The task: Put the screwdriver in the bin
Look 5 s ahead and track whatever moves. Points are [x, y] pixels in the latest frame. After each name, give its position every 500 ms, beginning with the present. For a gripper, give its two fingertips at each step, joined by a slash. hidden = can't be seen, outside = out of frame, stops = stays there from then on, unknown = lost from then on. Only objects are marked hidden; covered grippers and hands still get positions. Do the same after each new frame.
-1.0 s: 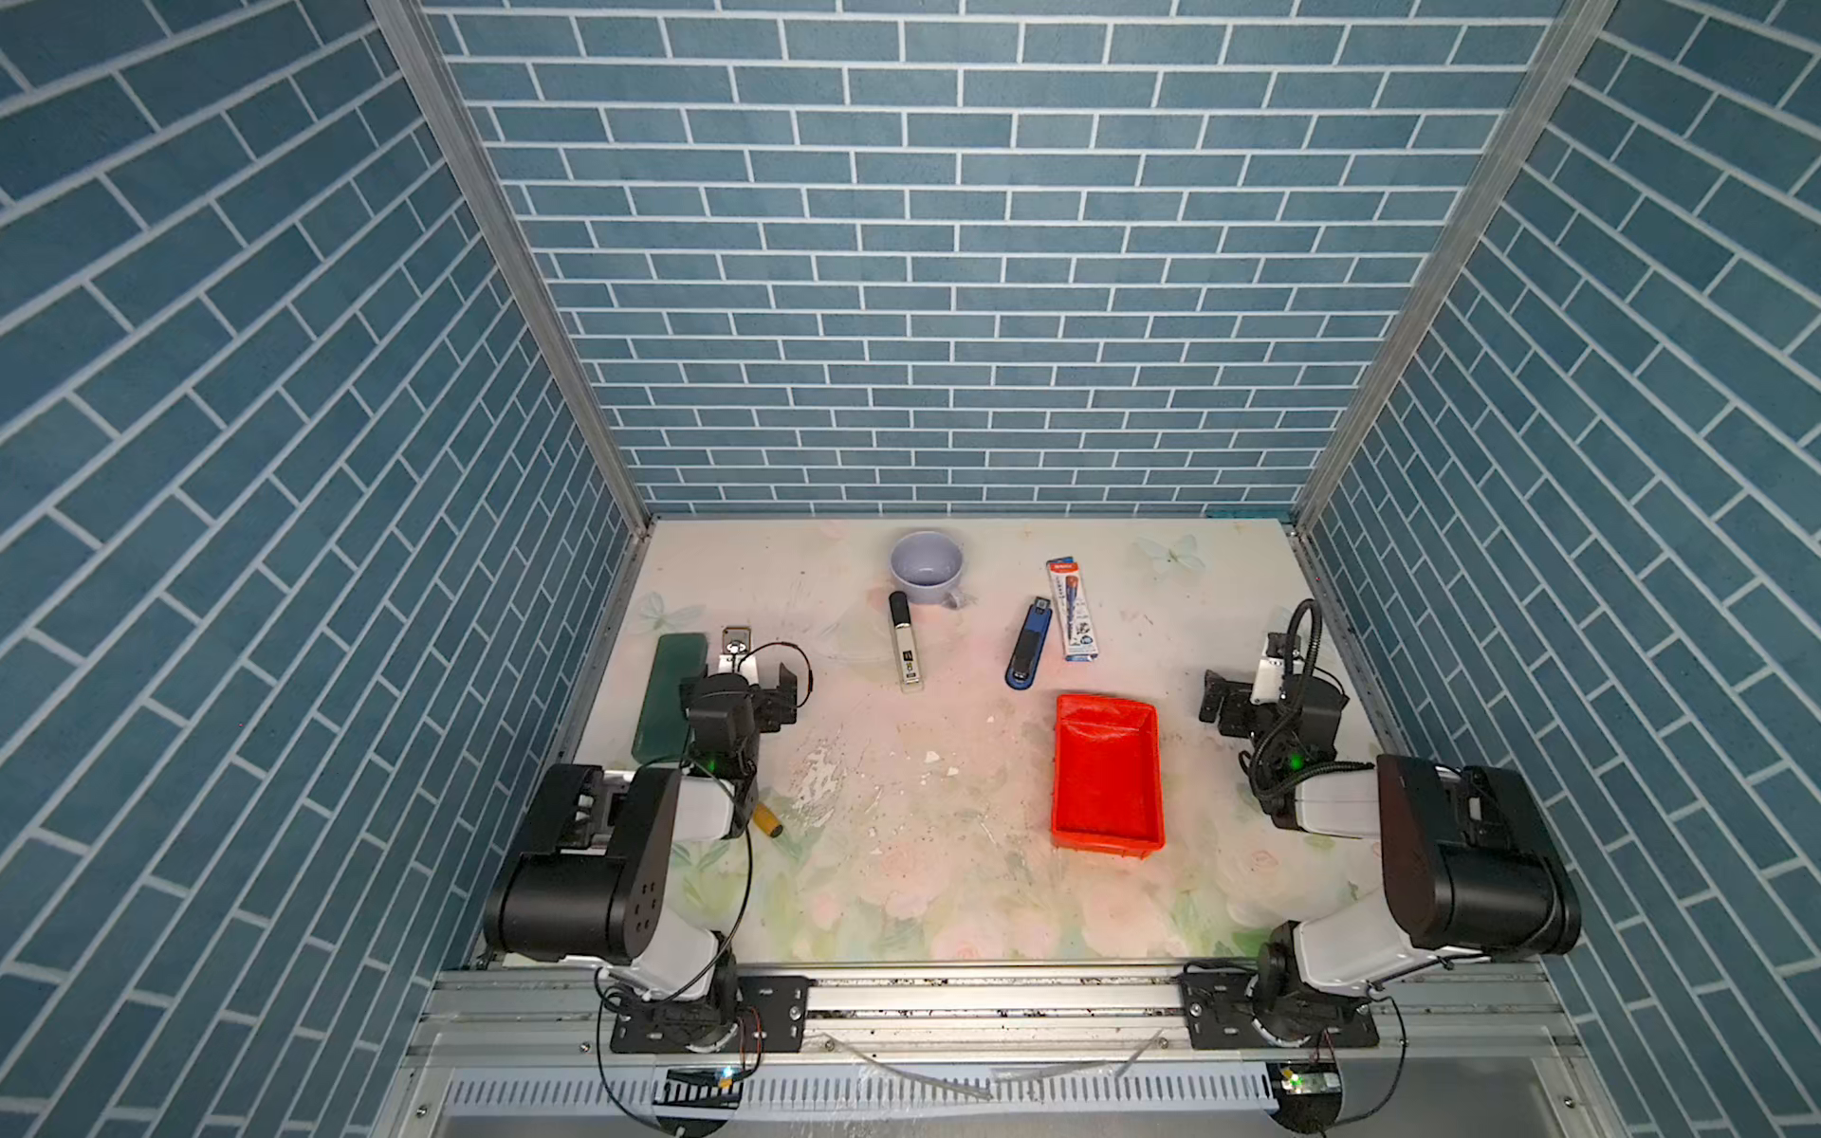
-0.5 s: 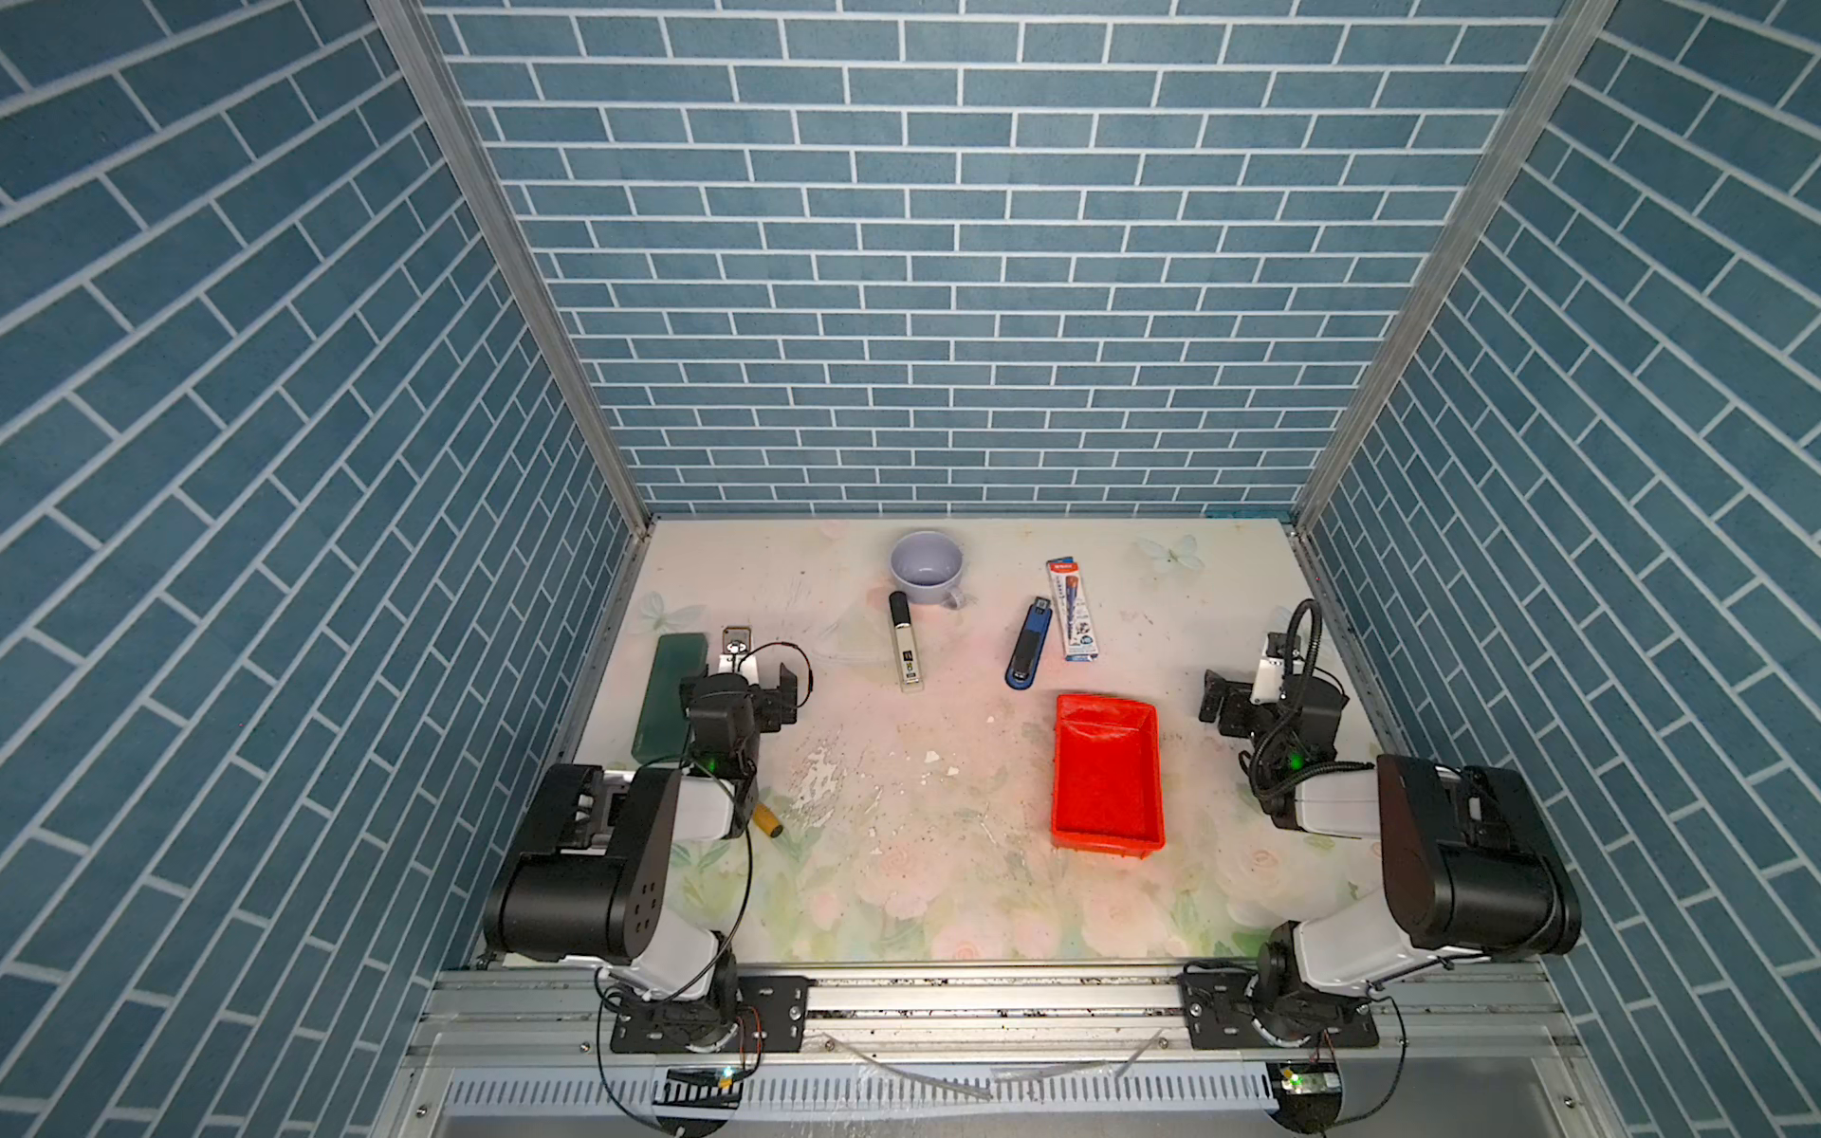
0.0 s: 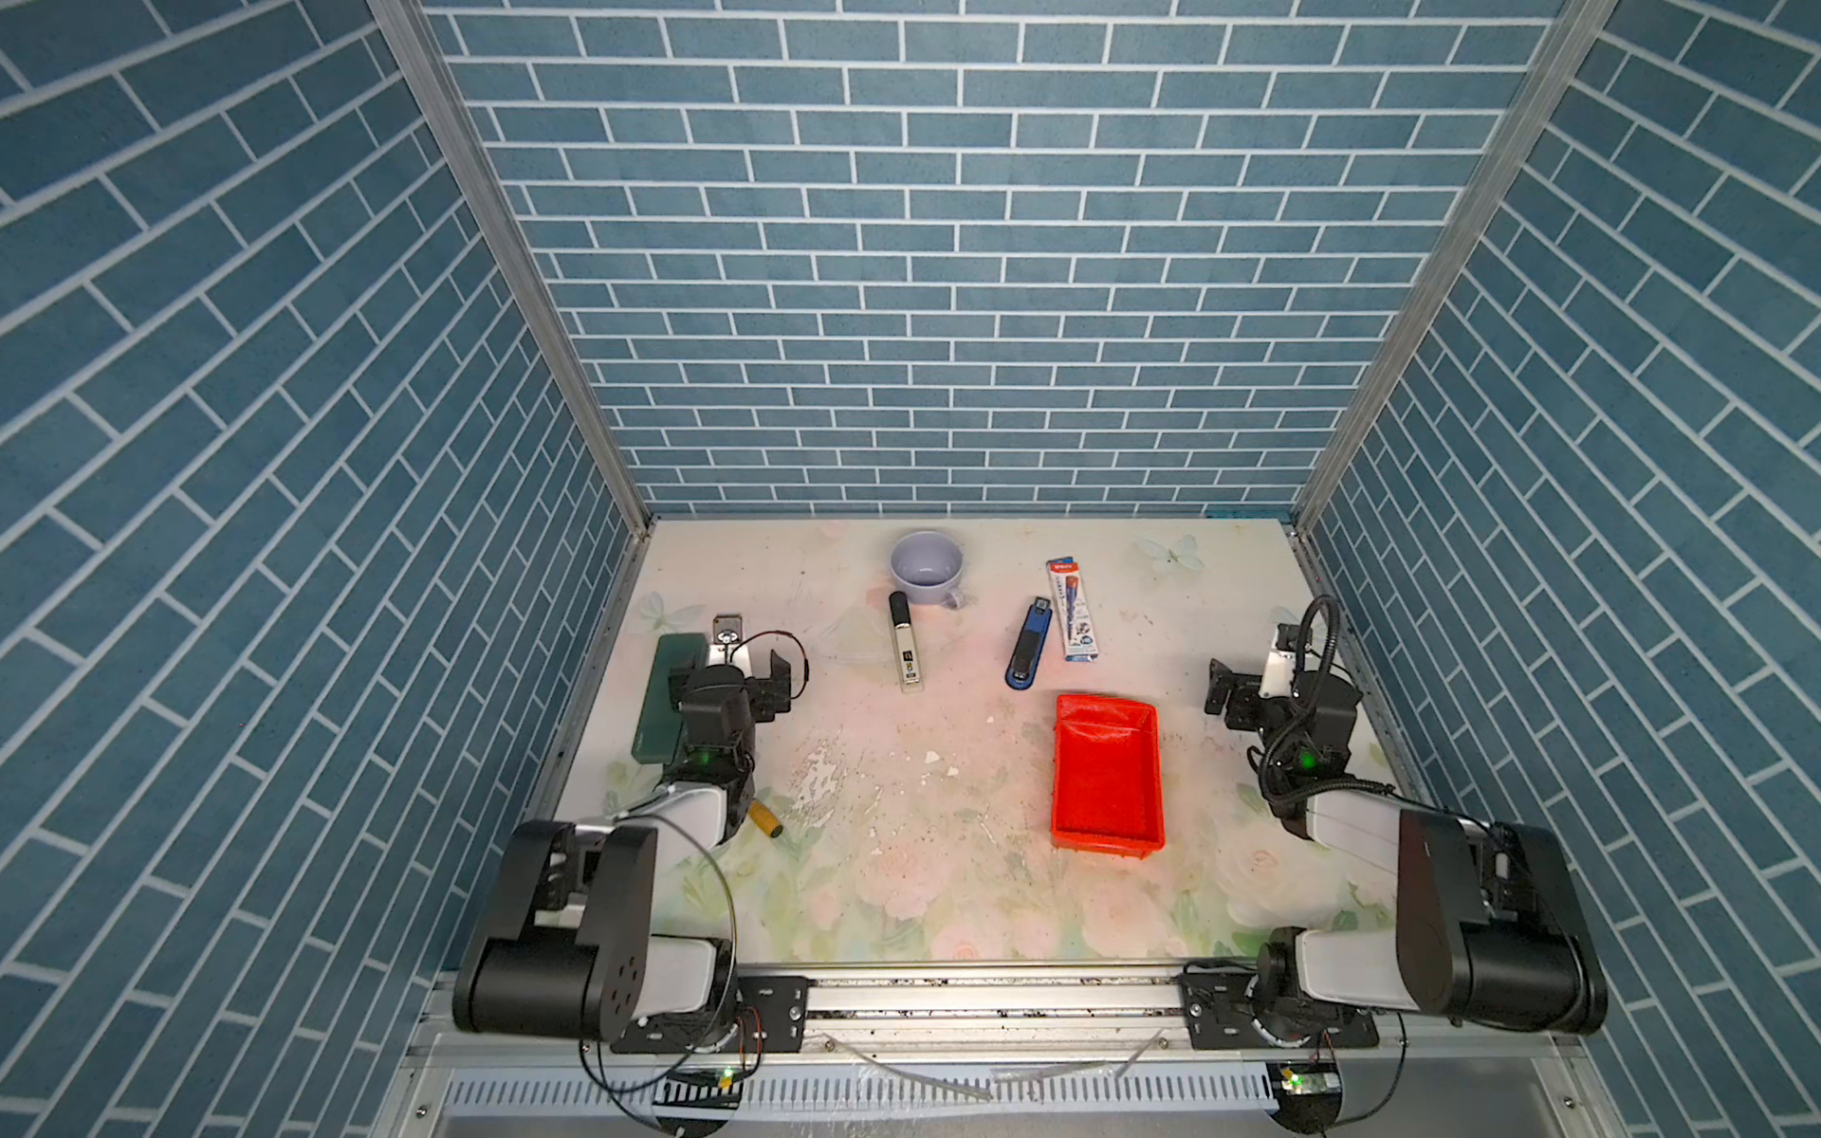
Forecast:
yellow-handled screwdriver: [746, 797] [746, 797] [746, 797] [746, 797] [746, 797] [747, 797] [752, 787] [771, 730] [847, 648] [925, 623] [942, 623]
left gripper: [680, 666]/[780, 657] [673, 683]/[766, 667] [693, 772]/[764, 741] [701, 816]/[771, 759] [719, 809]/[772, 759] [736, 804]/[766, 777] [744, 790]/[761, 778] [762, 735]/[779, 721] [839, 653]/[851, 638] [919, 625]/[925, 608] [936, 623]/[942, 606]
right gripper: [1212, 663]/[1306, 663] [1153, 659]/[1238, 654] [1037, 683]/[1101, 667] [924, 741]/[981, 712] [919, 752]/[976, 723] [919, 754]/[976, 723] [917, 751]/[975, 719] [914, 722]/[971, 688] [927, 656]/[970, 626] [927, 640]/[955, 616] [936, 640]/[947, 623]

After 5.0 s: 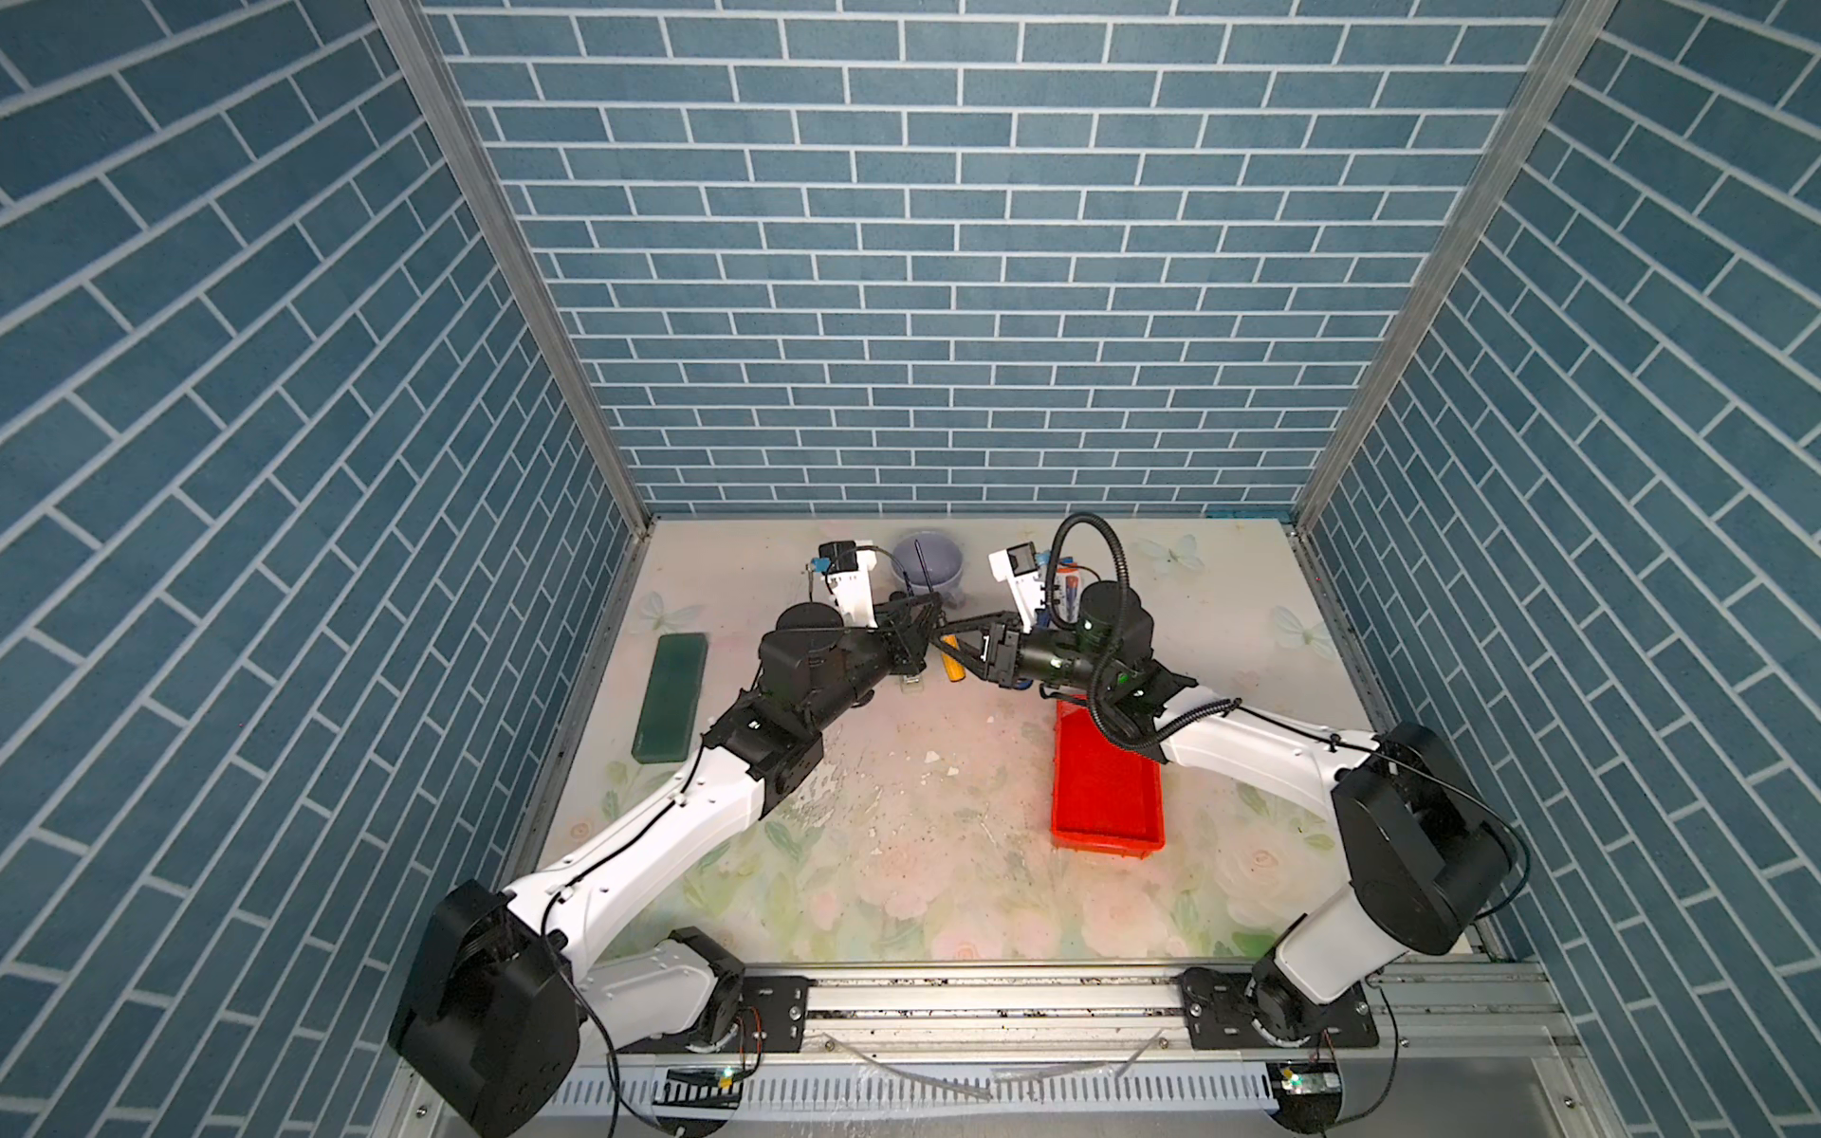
yellow-handled screwdriver: [942, 623] [965, 627] [1056, 672] [1115, 734] [1104, 771] stops
left gripper: [936, 623]/[942, 606] [943, 649]/[953, 607] [990, 705]/[980, 654] [1027, 762]/[1013, 703] [1024, 797]/[1010, 737] [1024, 802]/[1010, 740] [1010, 780]/[982, 728] [854, 718]/[892, 695] [719, 675]/[810, 673] [681, 697]/[776, 686] [686, 681]/[784, 674]
right gripper: [936, 640]/[947, 623] [962, 649]/[969, 635] [1049, 691]/[1062, 681] [1110, 745]/[1127, 740] [1101, 785]/[1118, 779] [1090, 785]/[1115, 780] [1078, 768]/[1127, 765] [1126, 703]/[1196, 702] [1177, 657]/[1264, 659] [1228, 676]/[1314, 687] [1223, 669]/[1311, 682]

